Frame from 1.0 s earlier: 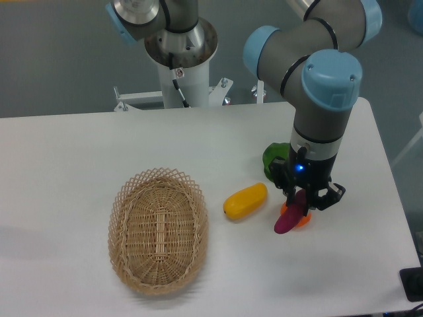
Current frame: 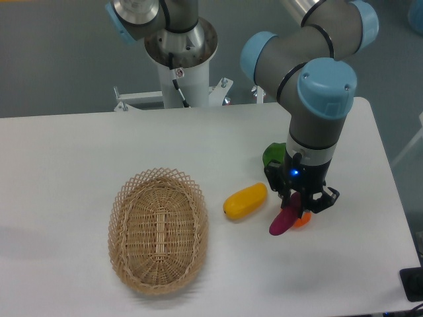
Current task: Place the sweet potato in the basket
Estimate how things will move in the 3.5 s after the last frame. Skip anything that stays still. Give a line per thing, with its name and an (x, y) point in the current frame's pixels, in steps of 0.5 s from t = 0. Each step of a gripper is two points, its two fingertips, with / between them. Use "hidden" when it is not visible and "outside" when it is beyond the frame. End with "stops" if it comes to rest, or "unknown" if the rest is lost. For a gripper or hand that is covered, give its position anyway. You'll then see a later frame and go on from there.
purple sweet potato: (286, 213) (271, 213) (220, 221) (197, 225) (175, 229) (158, 232) (161, 235) (162, 235)
gripper: (298, 213)/(286, 207) (282, 212)/(270, 205) (232, 219)/(220, 213) (187, 221)/(176, 216) (171, 228)/(160, 223) (169, 228)/(157, 223) (180, 237)/(148, 222) (225, 238)/(186, 226)

